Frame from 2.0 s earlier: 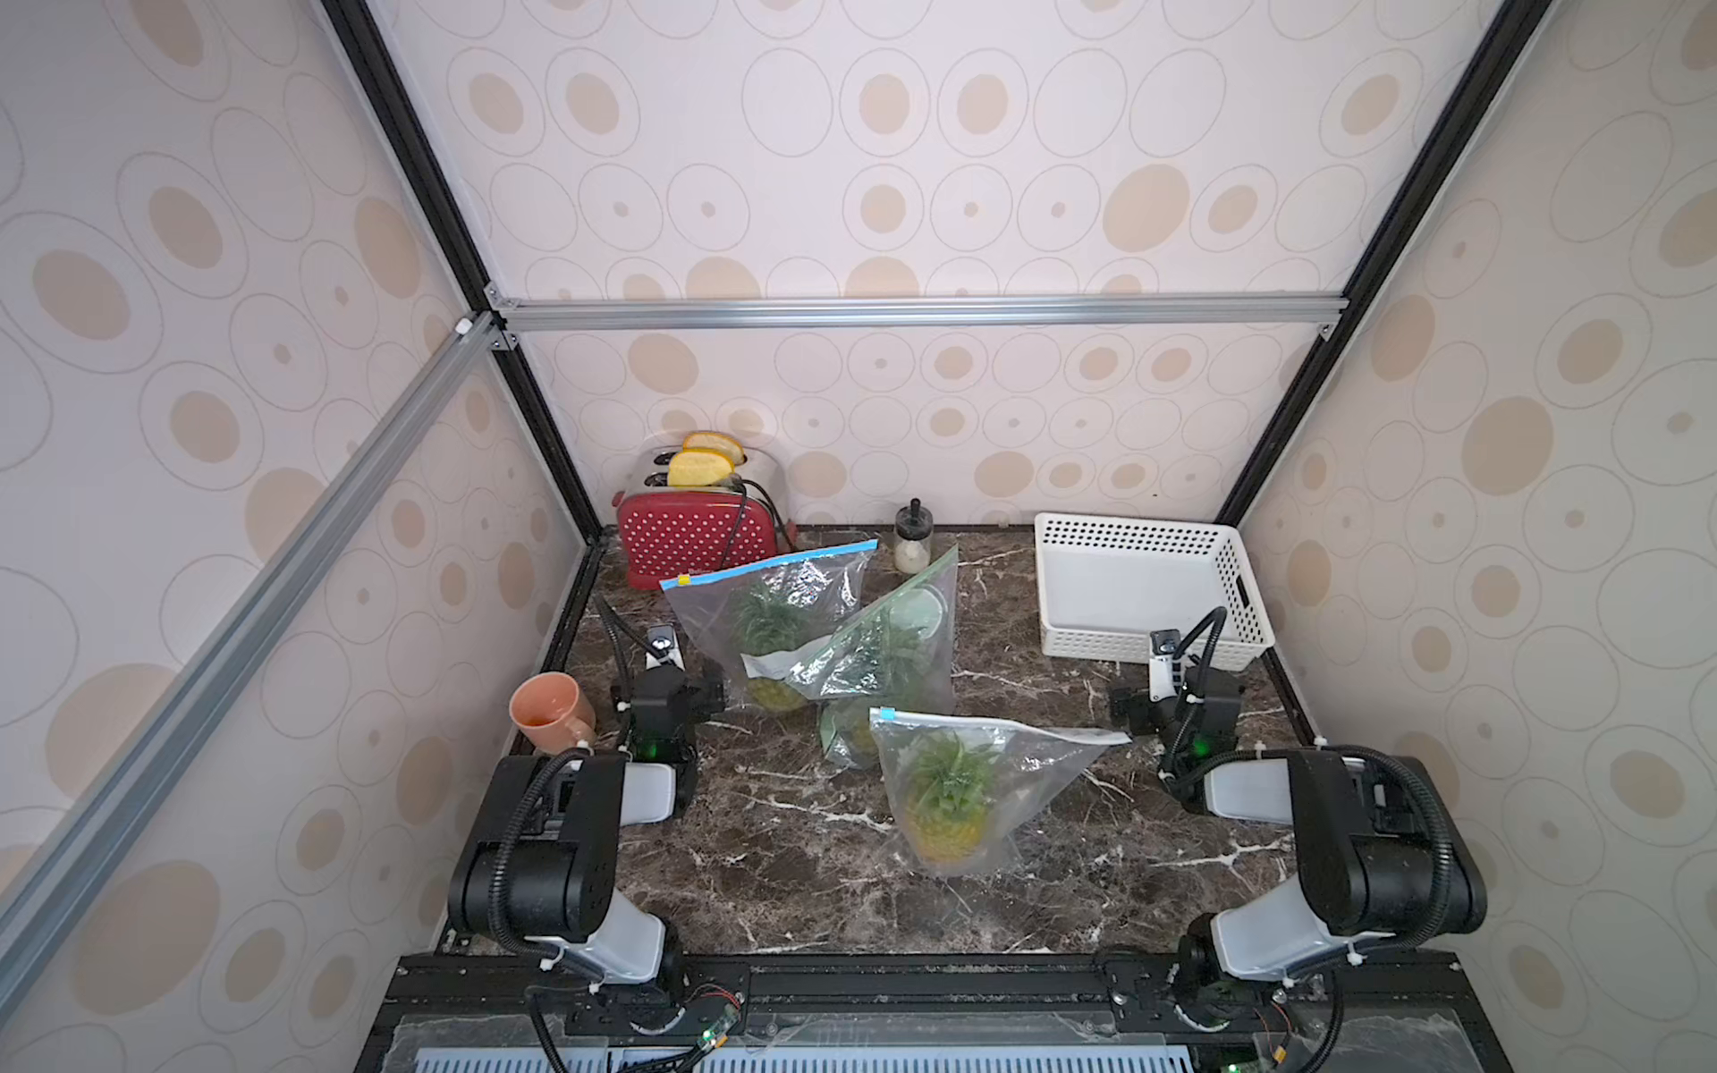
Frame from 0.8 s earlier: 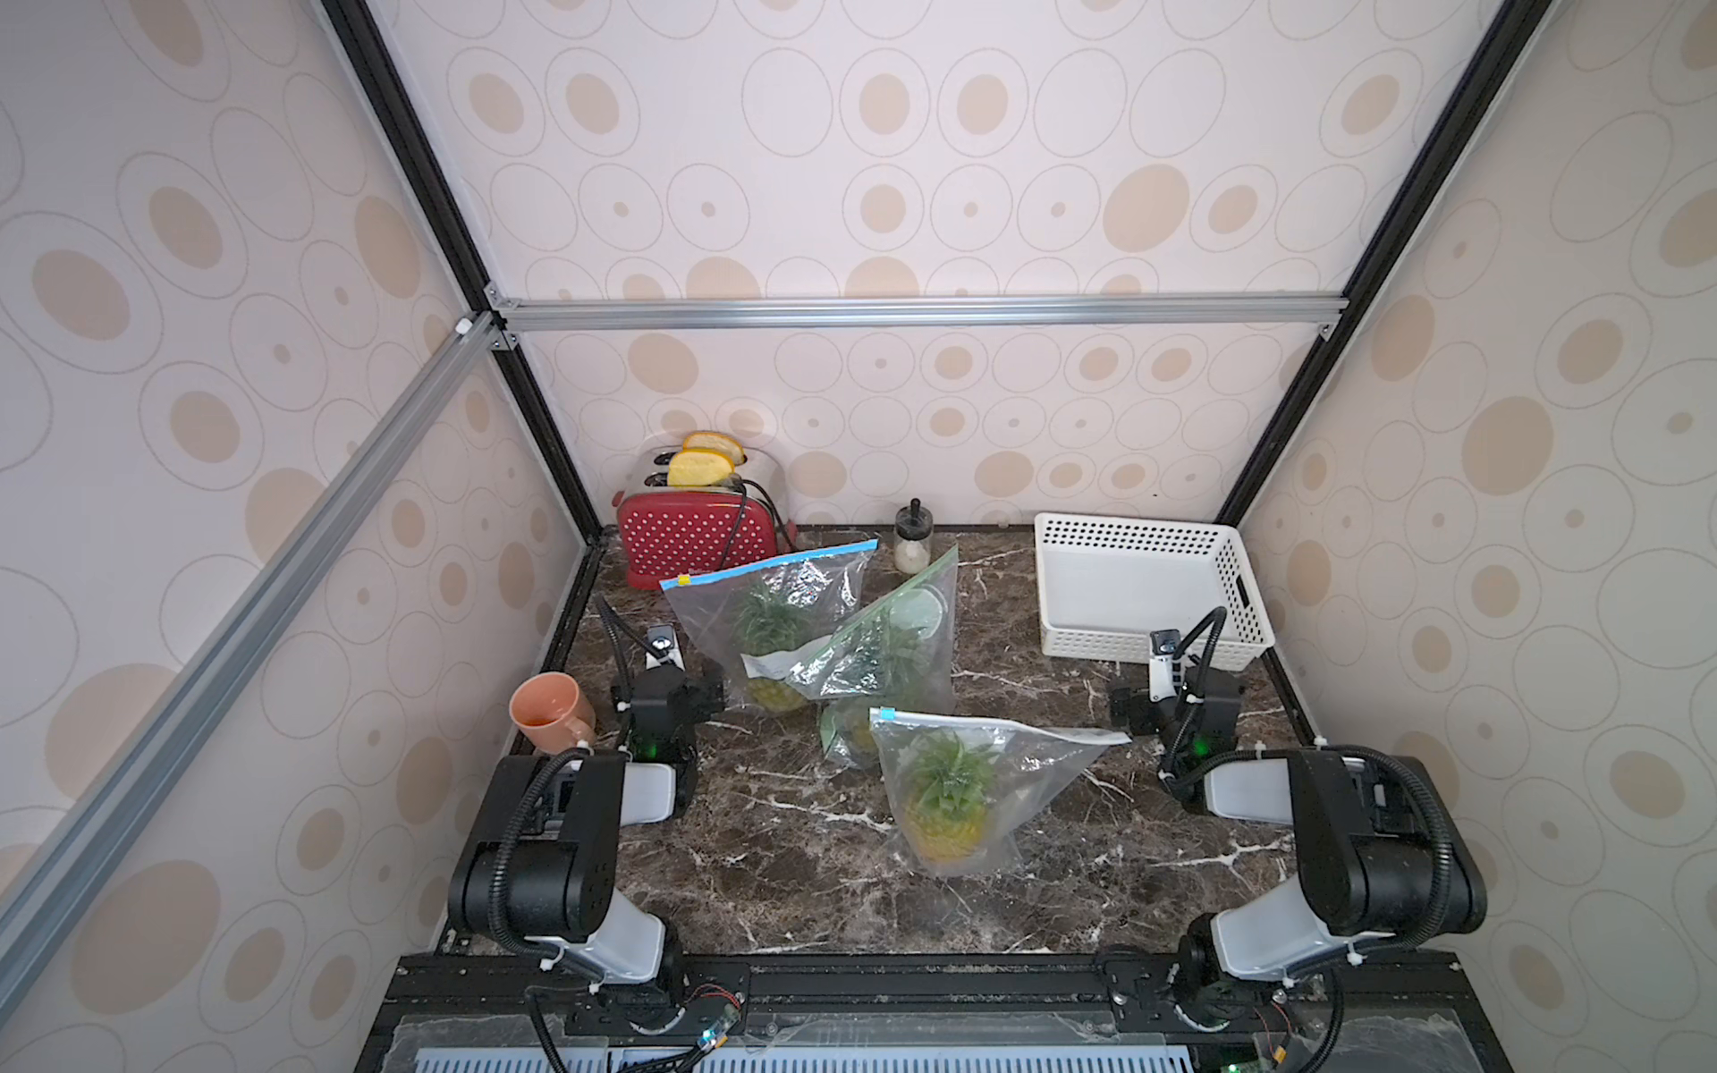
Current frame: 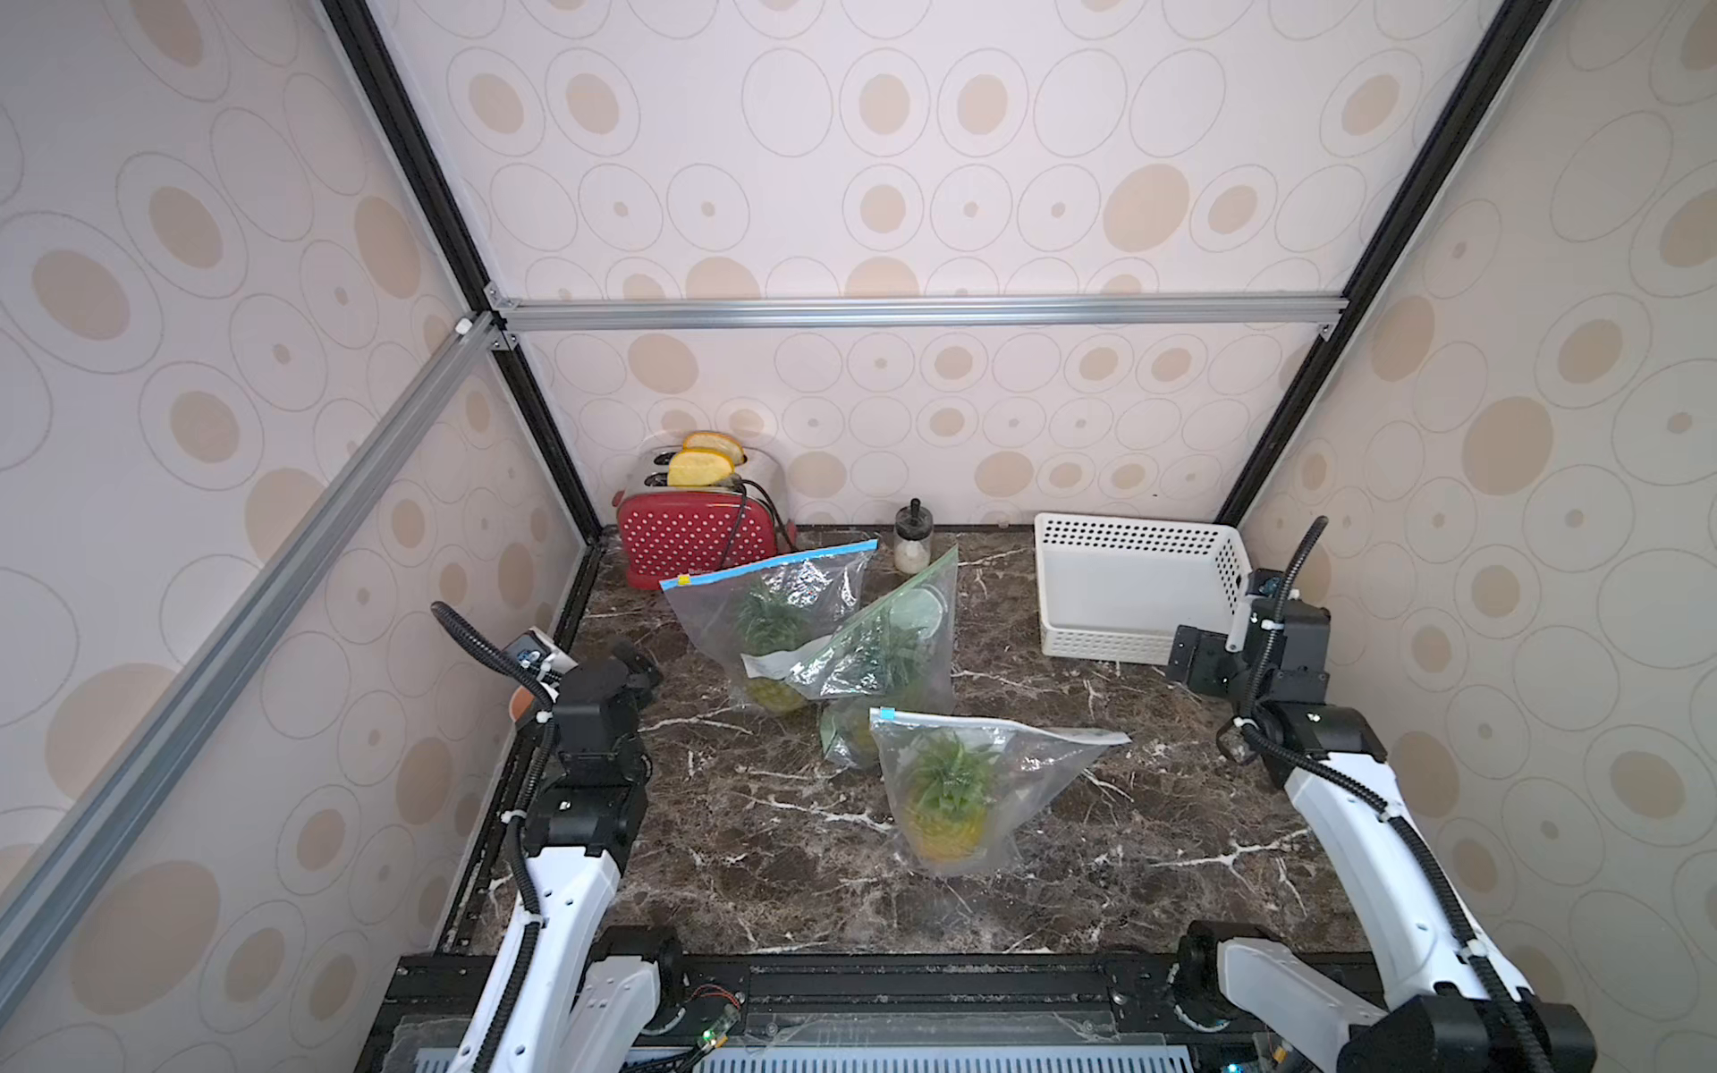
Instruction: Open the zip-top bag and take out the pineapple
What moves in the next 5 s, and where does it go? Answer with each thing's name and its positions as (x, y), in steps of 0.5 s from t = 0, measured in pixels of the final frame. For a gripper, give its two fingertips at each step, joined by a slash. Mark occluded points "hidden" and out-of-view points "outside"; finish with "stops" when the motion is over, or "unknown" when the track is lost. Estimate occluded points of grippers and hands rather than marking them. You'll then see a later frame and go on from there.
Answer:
robot's left gripper: (549, 692)/(614, 640) (640, 711)/(705, 676) (734, 699)/(776, 687) (759, 691)/(791, 684) (763, 690)/(792, 684) (771, 686)/(795, 683) (851, 693)/(874, 709) (853, 705)/(873, 721) (871, 711)/(887, 726) stops
robot's right gripper: (1184, 639)/(1265, 654) (1035, 651)/(1108, 609) (967, 683)/(990, 647) (897, 727)/(907, 694) (889, 729)/(896, 703) (886, 718)/(888, 711) stops

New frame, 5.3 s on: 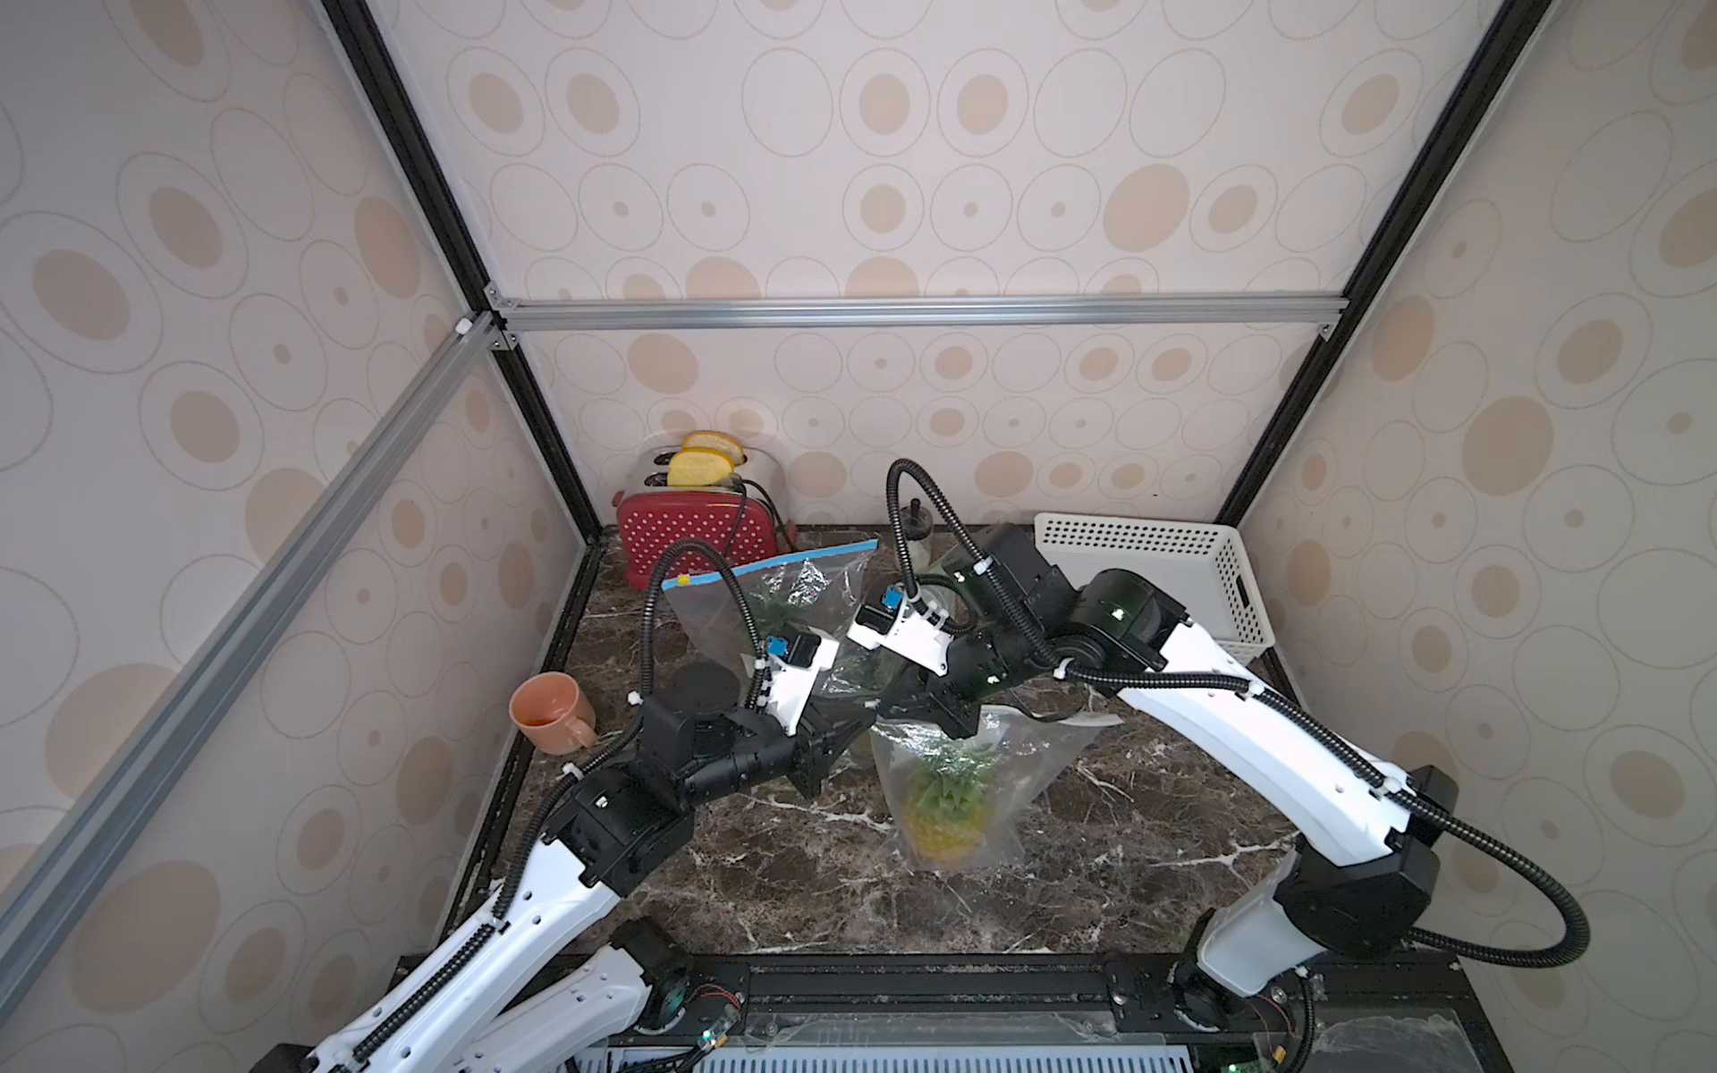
clear zip-top bag with light blue slider: (974, 773) (966, 770) (982, 765) (986, 768) (982, 770) (978, 768) (973, 766) (950, 762) (926, 757) stops
small pineapple: (947, 799) (947, 799) (944, 799) (942, 799) (942, 799) (942, 799) (942, 798) (932, 797) (916, 795) (906, 790) (901, 787)
robot's left gripper: (871, 712)/(873, 713) (864, 709)/(865, 710) (815, 694)/(817, 695) (842, 674)/(874, 694) (875, 672)/(905, 701) (893, 680)/(909, 695) (898, 682)/(899, 683) (858, 680)/(859, 681) (826, 674)/(828, 675) stops
robot's right gripper: (884, 710)/(886, 704) (894, 709)/(895, 702) (957, 696)/(960, 690) (973, 703)/(975, 697) (938, 702)/(940, 695) (936, 698)/(937, 692) (936, 696)/(938, 689) (946, 693)/(948, 686) (990, 697)/(993, 691) (1041, 705)/(1045, 698) (1054, 710)/(1061, 700)

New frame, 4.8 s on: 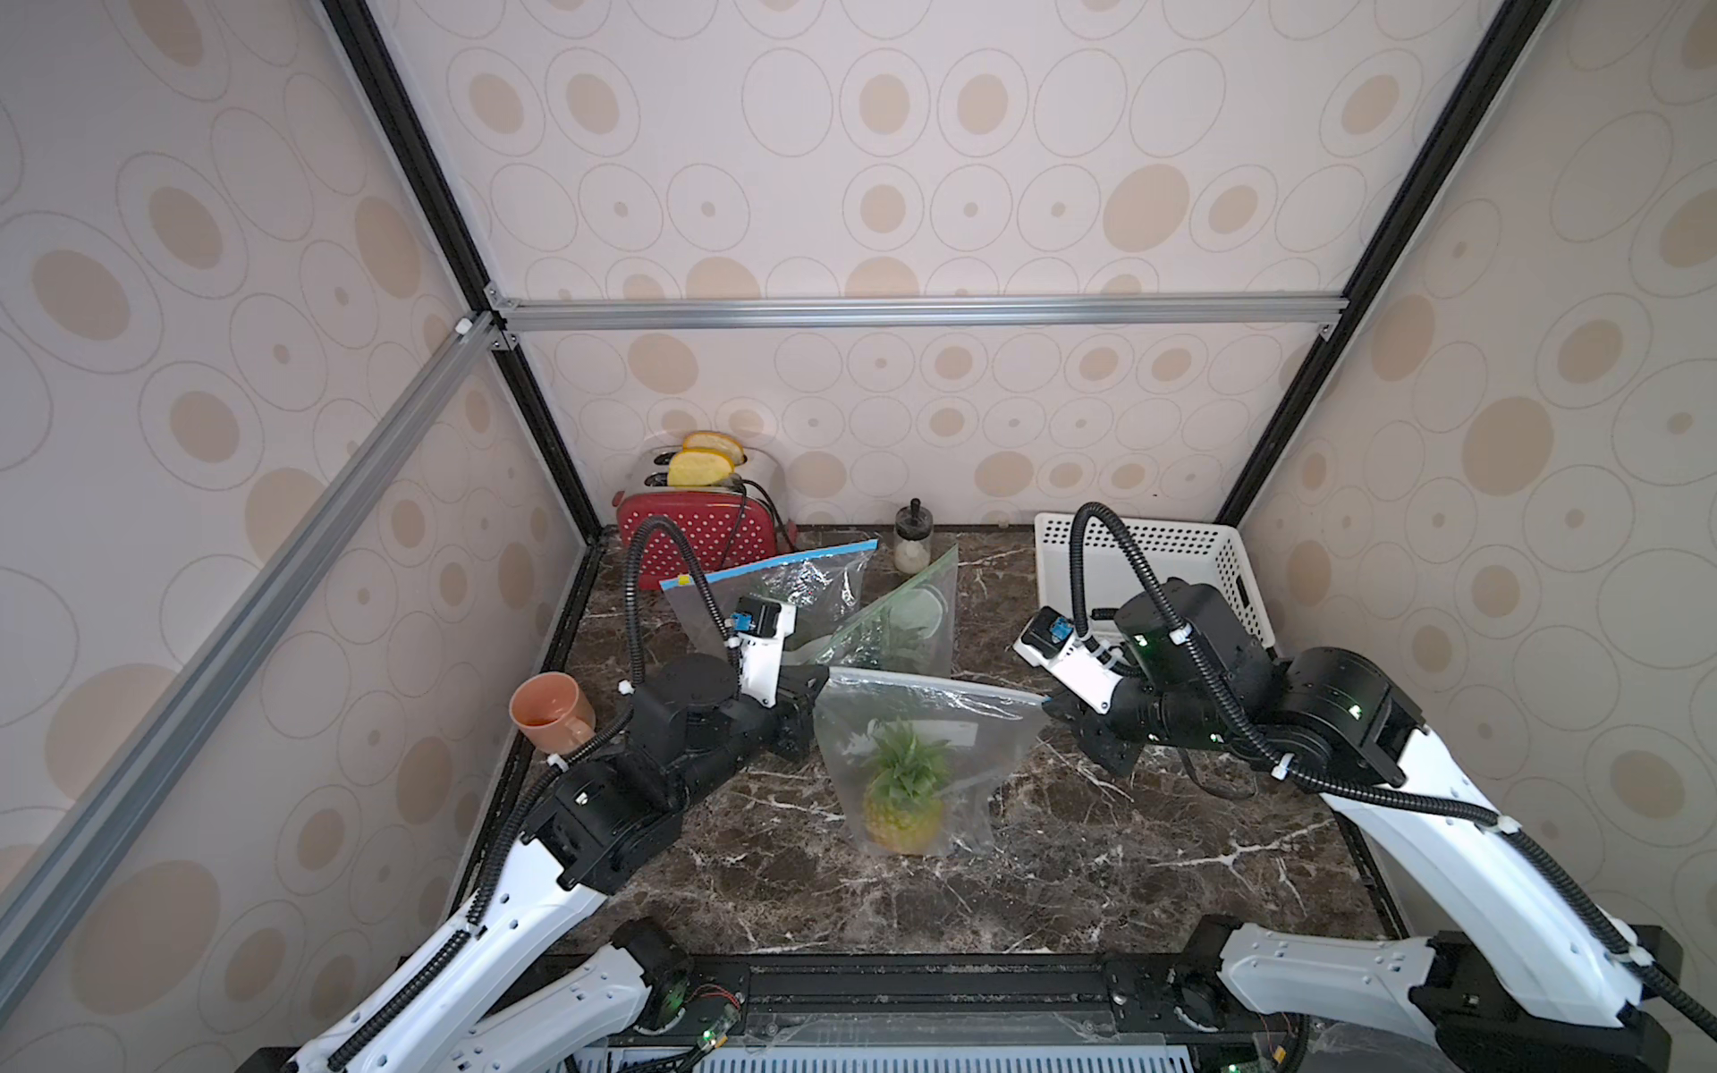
clear zip-top bag with light blue slider: (920, 751) (918, 743) (926, 751) (926, 752) (925, 752) (924, 748) (923, 743) (935, 743) (967, 751) (981, 758) (986, 766)
small pineapple: (904, 789) (896, 783) (893, 783) (893, 783) (893, 782) (893, 780) (893, 777) (904, 773) (931, 769) (949, 772) (957, 776)
robot's left gripper: (820, 668)/(822, 669) (825, 657)/(827, 658) (828, 647)/(864, 662) (824, 656)/(861, 671) (816, 658)/(853, 675) (814, 658)/(852, 675) (788, 661)/(829, 676) (769, 667)/(811, 682) (778, 673)/(821, 688) (807, 678)/(853, 694) (900, 710)/(954, 738)
robot's right gripper: (1052, 707)/(1057, 700) (1062, 716)/(1078, 690) (977, 665)/(992, 640) (952, 680)/(964, 653) (950, 682)/(961, 657) (939, 702)/(949, 678) (916, 711)/(918, 707) (948, 678)/(950, 677) (969, 691)/(972, 690) (964, 715)/(988, 708) (1077, 668)/(1117, 662)

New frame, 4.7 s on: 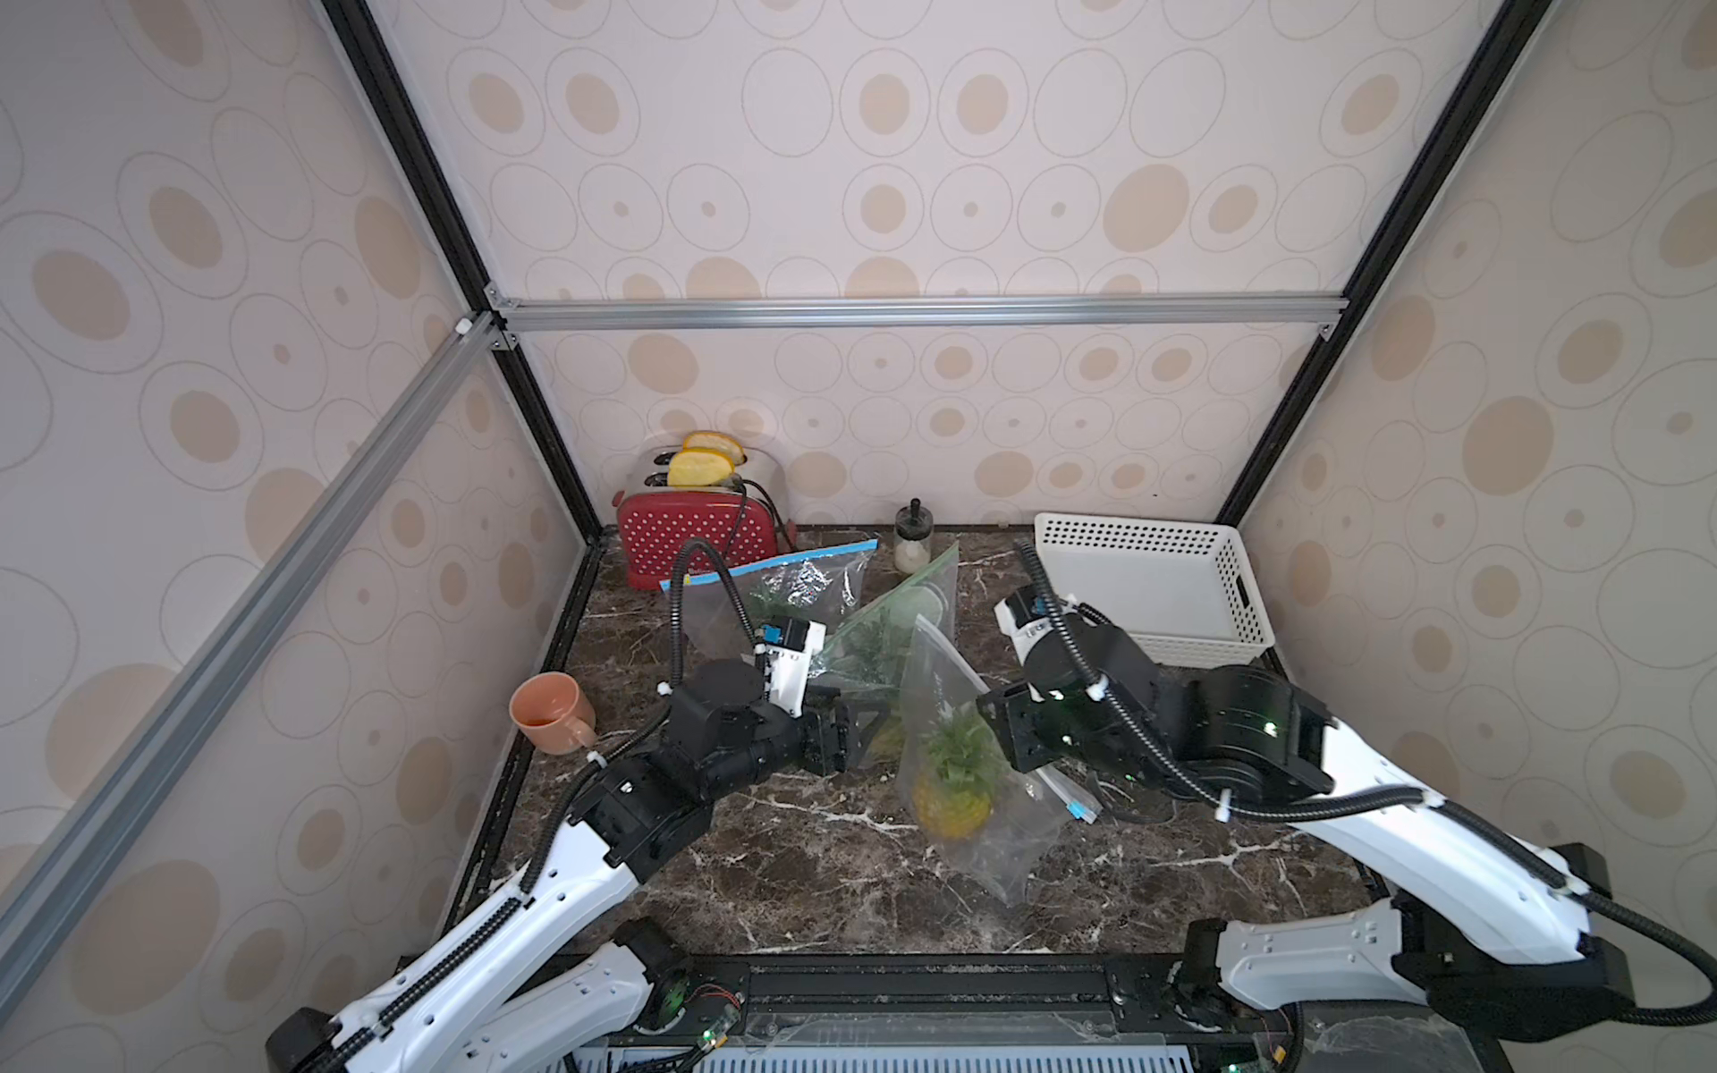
clear zip-top bag with light blue slider: (982, 762) (989, 770) (996, 778) (1001, 781) (992, 779) (969, 779) (958, 786) (960, 794) (960, 797) (959, 793) (933, 786)
small pineapple: (955, 775) (958, 777) (961, 778) (963, 778) (961, 778) (946, 782) (931, 788) stops
robot's left gripper: (844, 697)/(890, 712) (920, 715)/(979, 746) (947, 718)/(973, 731) (964, 717)/(966, 718) (945, 720)/(947, 721) (918, 728)/(920, 728) (909, 735)/(911, 736) (915, 733)/(917, 734) (926, 732)/(927, 732) (925, 733)/(926, 734) (872, 741)/(874, 741)
robot's right gripper: (982, 702)/(1015, 690) (1043, 702)/(1083, 698) (980, 703)/(1003, 699) (977, 711)/(985, 711) (981, 707)/(981, 707) (1008, 689)/(1009, 689) (1006, 690)/(1018, 689) (951, 734)/(965, 726) (935, 727)/(946, 721) (938, 724)/(940, 723) (949, 719)/(949, 719)

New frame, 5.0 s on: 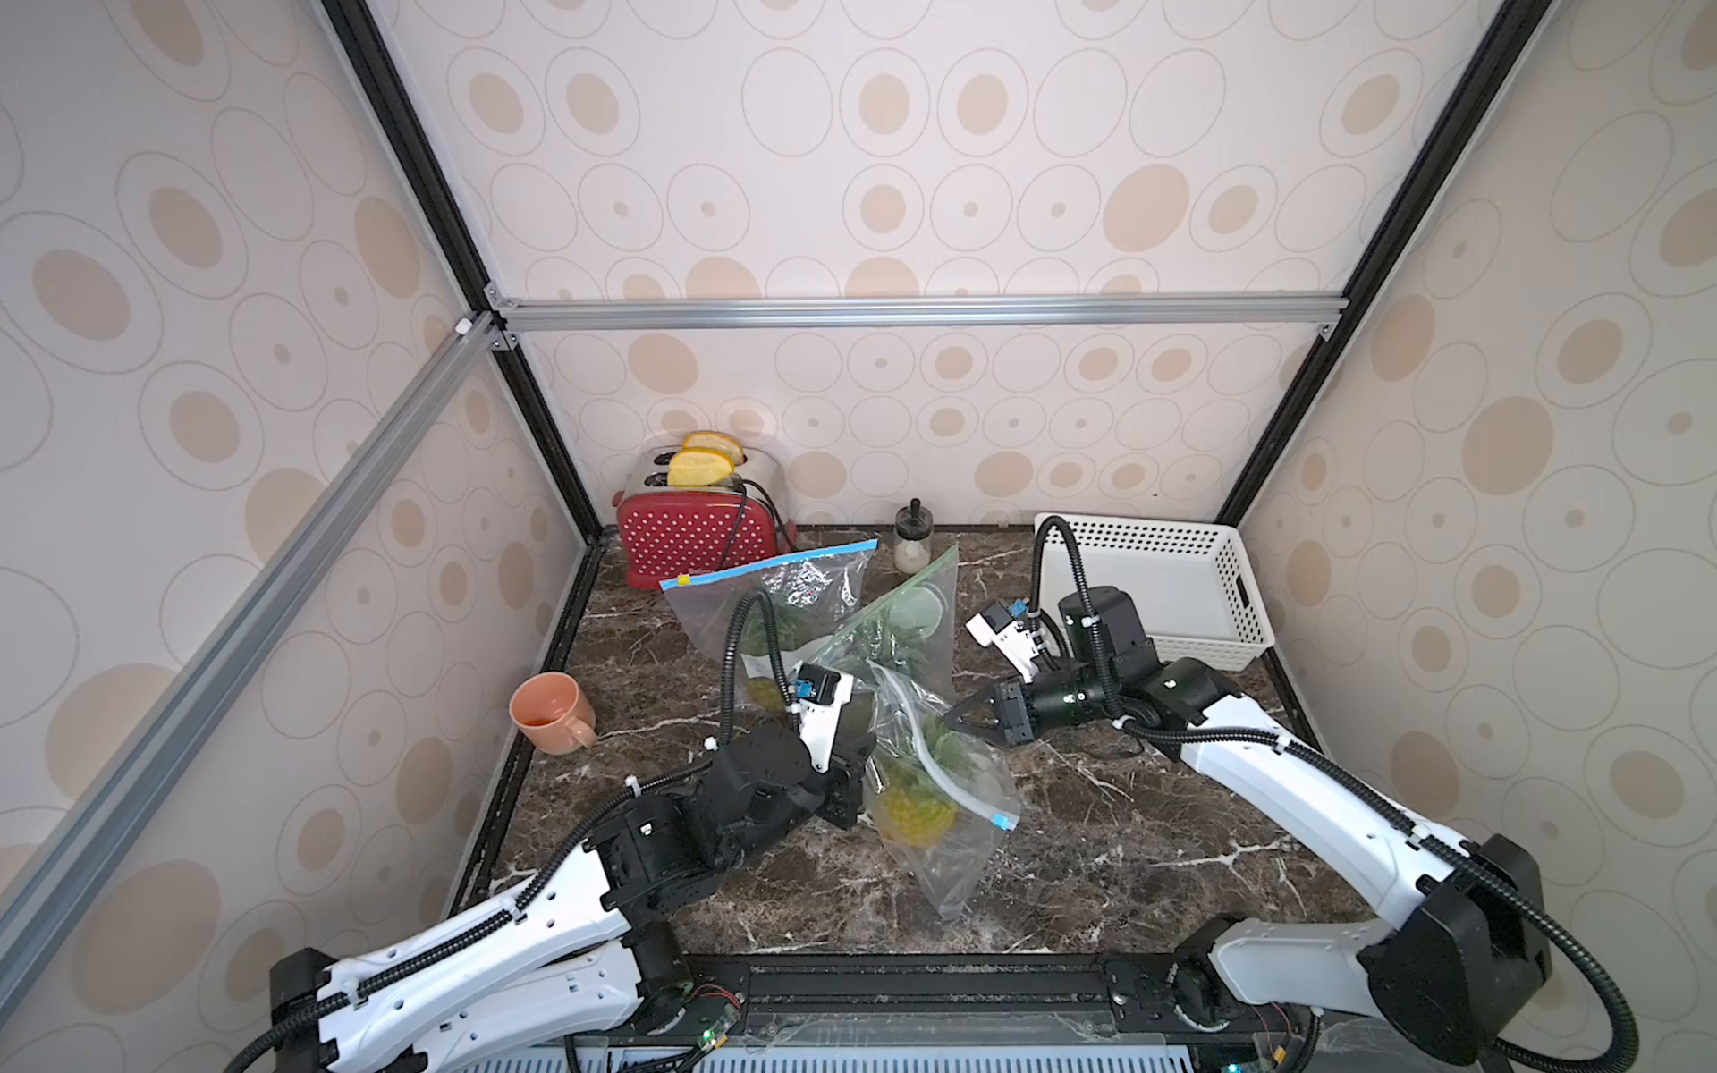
robot's left gripper: (873, 740)/(875, 740) (845, 748)/(847, 749) (829, 756)/(830, 757) (853, 741)/(855, 742) (869, 736)/(870, 736) (862, 737)/(863, 738) (854, 746)/(855, 747) (843, 750)/(844, 751) (844, 750)/(845, 751) (844, 749)/(845, 749) (829, 752)/(830, 753)
robot's right gripper: (948, 720)/(949, 719) (960, 708)/(961, 708) (971, 707)/(972, 707) (978, 678)/(989, 672) (937, 697)/(950, 690) (957, 714)/(975, 705) (933, 744)/(959, 727) (926, 710)/(951, 692) (916, 691)/(921, 687) (905, 723)/(909, 720) (913, 751)/(947, 726)

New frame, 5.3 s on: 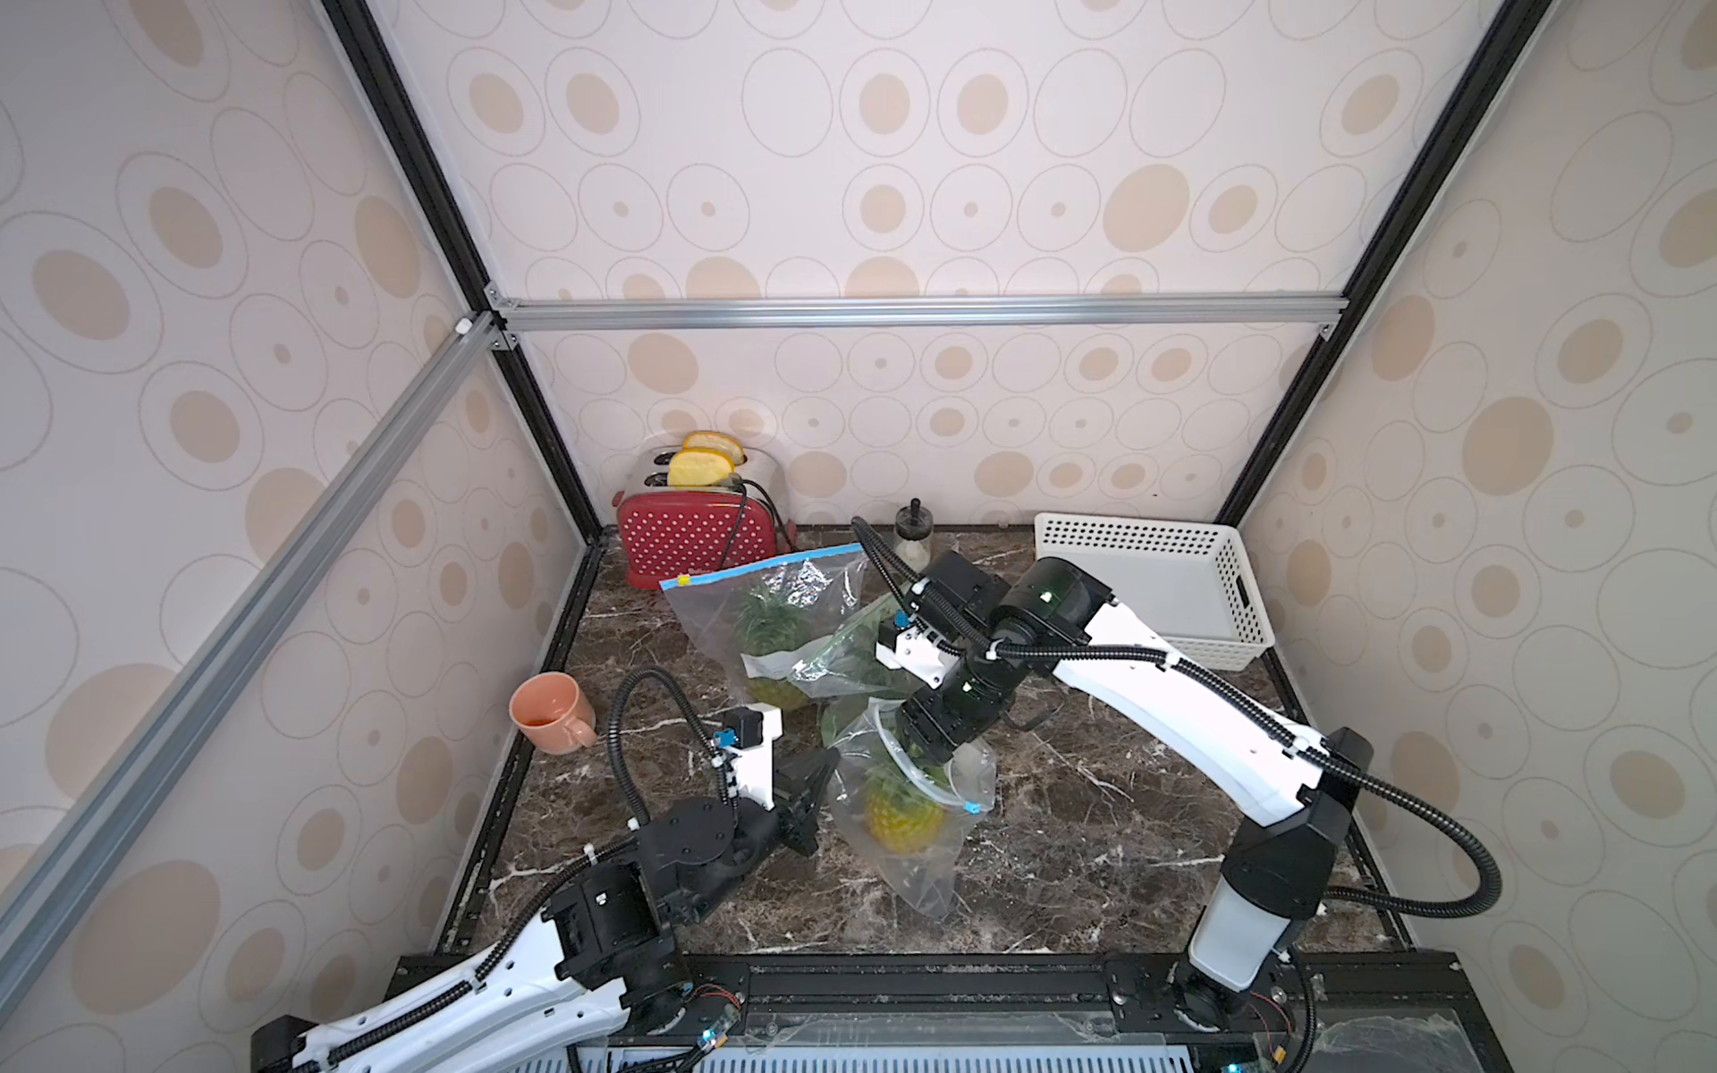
clear zip-top bag with light blue slider: (907, 799) (900, 802) (900, 803) (901, 807) (900, 809) (899, 807) (898, 807) (894, 798) (908, 776) (924, 715) (942, 703)
small pineapple: (907, 794) (906, 794) (905, 794) (907, 795) (906, 797) (903, 797) (901, 796) (896, 790) (900, 768) (916, 707) (931, 697)
robot's left gripper: (837, 754)/(838, 754) (830, 757)/(832, 758) (828, 758)/(829, 758) (834, 756)/(838, 757) (821, 768)/(826, 770) (818, 771)/(823, 773) (821, 773)/(826, 775) (820, 772)/(824, 774) (802, 766)/(852, 779) (811, 756)/(864, 760) (809, 742)/(840, 735)
robot's right gripper: (906, 762)/(944, 734) (886, 755)/(919, 728) (882, 762)/(913, 734) (899, 771)/(938, 735) (894, 800)/(936, 767) (878, 780)/(924, 749) (874, 776)/(923, 743) (888, 757)/(894, 753) (906, 736)/(909, 733) (943, 675)/(947, 672) (965, 668)/(968, 665)

